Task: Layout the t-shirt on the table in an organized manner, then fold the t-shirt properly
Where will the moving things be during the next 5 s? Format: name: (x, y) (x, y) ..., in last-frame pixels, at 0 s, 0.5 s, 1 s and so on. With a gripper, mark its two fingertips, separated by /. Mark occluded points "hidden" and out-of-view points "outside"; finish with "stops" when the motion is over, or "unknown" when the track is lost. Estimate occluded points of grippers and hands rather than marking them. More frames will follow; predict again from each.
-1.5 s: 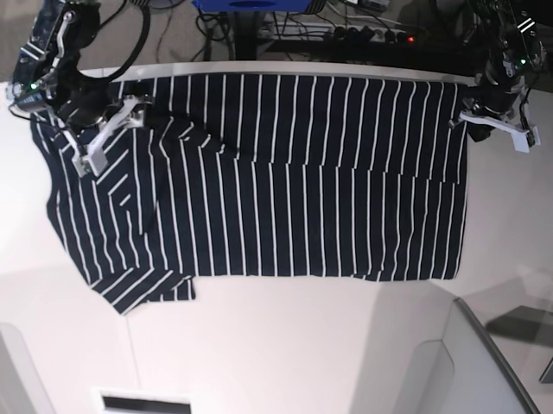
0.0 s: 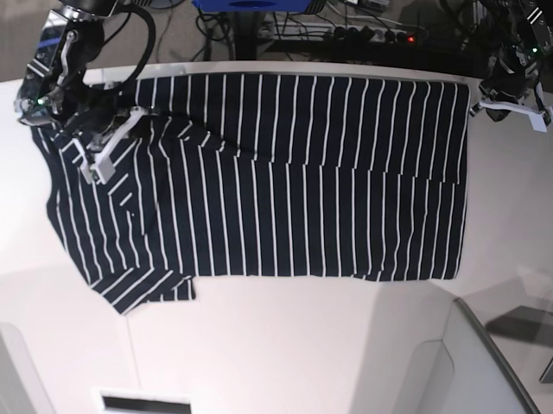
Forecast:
robot's left gripper: (492, 116)/(492, 116) (492, 116)/(492, 116) (492, 117)/(492, 117) (501, 127)/(501, 127) (507, 127)/(507, 127) stops
robot's right gripper: (151, 138)/(149, 138) (150, 178)/(148, 178) (206, 183)/(204, 183) (210, 206)/(177, 217) (83, 264)/(57, 256) (66, 262)/(40, 252) (77, 241)/(56, 235) (67, 234)/(67, 234) (55, 246)/(28, 236) (69, 233)/(49, 224) (59, 228)/(56, 228)

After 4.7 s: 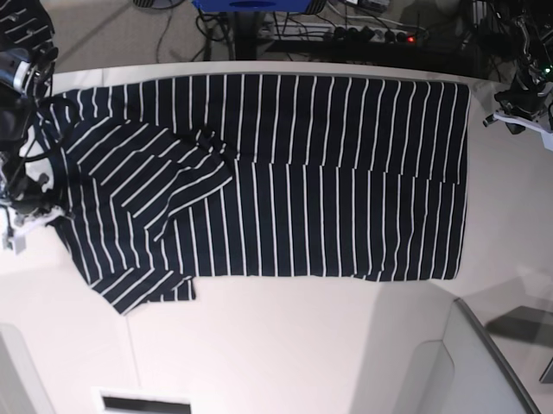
robot's left gripper: (511, 128)/(511, 128) (511, 129)/(511, 129) (511, 129)/(511, 129) (511, 128)/(511, 128) (511, 123)/(511, 123) (511, 124)/(511, 124) (503, 131)/(503, 131) (507, 204)/(483, 218) (476, 214)/(451, 228) (453, 224)/(452, 224) (458, 198)/(458, 198)
robot's right gripper: (61, 226)/(59, 225) (62, 221)/(59, 221) (87, 172)/(83, 172) (75, 255)/(44, 251) (92, 257)/(70, 245) (120, 261)/(97, 250) (109, 256)/(108, 255) stops

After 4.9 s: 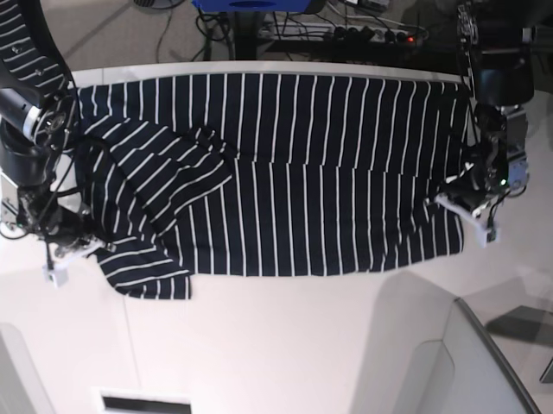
navy striped t-shirt: (264, 177) (256, 167) (256, 167) (257, 166) (256, 167) (257, 171) (261, 181) (260, 183) (257, 180) (254, 168) (250, 161)
robot's left gripper: (450, 206)/(449, 207) (466, 173)/(465, 173) (512, 167)/(474, 180) (489, 192)/(458, 210) (467, 205)/(451, 213) (453, 237)/(451, 238) (464, 297)/(462, 298) (463, 294)/(461, 294) (453, 259)/(451, 259) (445, 211)/(443, 210) (471, 200)/(468, 200)
robot's right gripper: (108, 254)/(107, 253) (108, 254)/(107, 254) (108, 248)/(107, 248) (108, 247)/(107, 246) (109, 246)/(108, 245) (103, 264)/(101, 263) (101, 303)/(100, 303) (109, 309)/(107, 309) (99, 291)/(98, 291) (101, 247)/(99, 248) (95, 229)/(94, 230)

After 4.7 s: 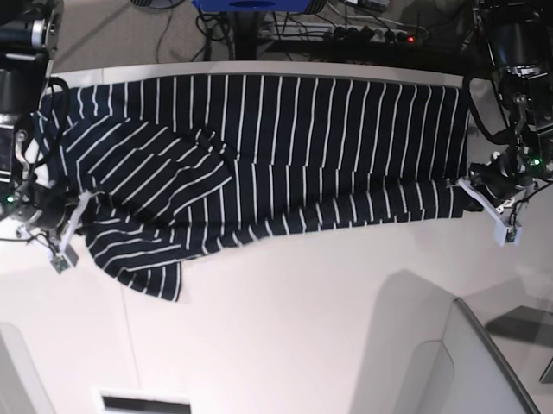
navy striped t-shirt: (252, 163) (249, 160) (246, 155) (246, 155) (246, 155) (247, 154) (247, 152) (247, 150) (249, 144) stops
robot's left gripper: (467, 204)/(465, 204) (470, 196)/(468, 196) (457, 197)/(455, 196) (458, 193)/(456, 193) (457, 192)/(455, 191) (457, 192)/(455, 191) (461, 190)/(459, 190) (464, 196)/(461, 196) (464, 196)/(461, 195) (451, 189)/(448, 188) (450, 191)/(448, 190)
robot's right gripper: (97, 233)/(96, 233) (87, 224)/(85, 225) (77, 249)/(52, 255) (110, 266)/(83, 270) (113, 263)/(86, 267) (113, 260)/(111, 260) (98, 261)/(97, 261) (66, 224)/(66, 224) (90, 158)/(90, 158) (97, 145)/(96, 145) (93, 138)/(92, 138)

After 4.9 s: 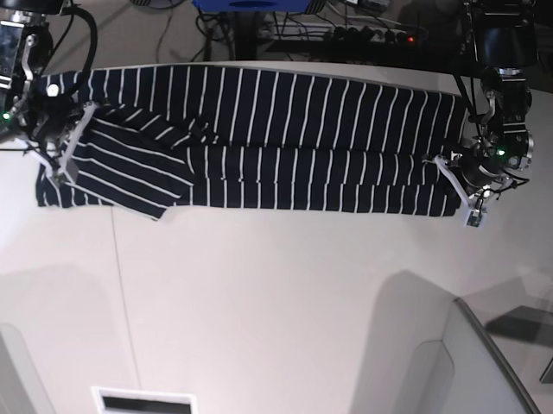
robot's left gripper: (450, 190)/(448, 190) (449, 191)/(447, 190) (432, 174)/(430, 173) (432, 158)/(430, 158) (473, 167)/(427, 142) (551, 134)/(511, 136) (507, 104)/(507, 104) (507, 104)/(507, 104) (507, 104)/(507, 104) (503, 95)/(503, 95) (502, 105)/(502, 105)
robot's right gripper: (94, 132)/(94, 132) (93, 138)/(92, 138) (99, 129)/(94, 130) (108, 126)/(85, 133) (76, 151)/(48, 154) (155, 193)/(127, 202) (166, 234)/(140, 240) (170, 220)/(145, 223) (158, 216)/(158, 216) (150, 226)/(149, 226) (142, 183)/(141, 183)

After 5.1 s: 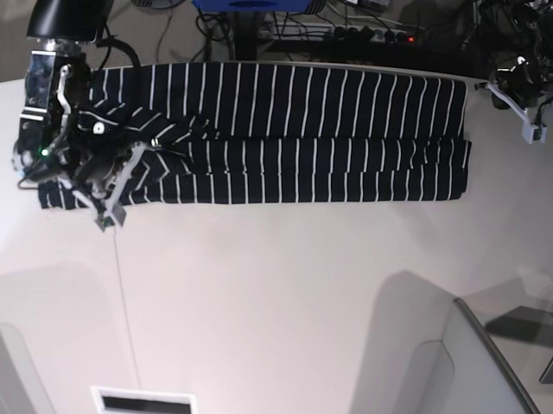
navy striped t-shirt: (250, 135) (250, 135) (250, 135) (252, 136) (265, 136) (284, 139) (287, 144) (265, 142) (253, 142) (251, 142) (244, 142)
robot's left gripper: (494, 103)/(494, 103) (487, 120)/(487, 120) (502, 145)/(478, 147) (479, 151)/(442, 155) (442, 154)/(430, 155) (485, 162)/(483, 163) (461, 152)/(459, 152) (385, 164)/(382, 163) (316, 173)/(313, 172) (305, 161)/(302, 160) (284, 158)/(281, 157)
robot's right gripper: (144, 174)/(143, 174) (152, 136)/(146, 138) (116, 143)/(83, 145) (114, 143)/(81, 145) (115, 144)/(82, 145) (115, 143)/(82, 145) (118, 141)/(85, 145) (117, 129)/(86, 134) stops

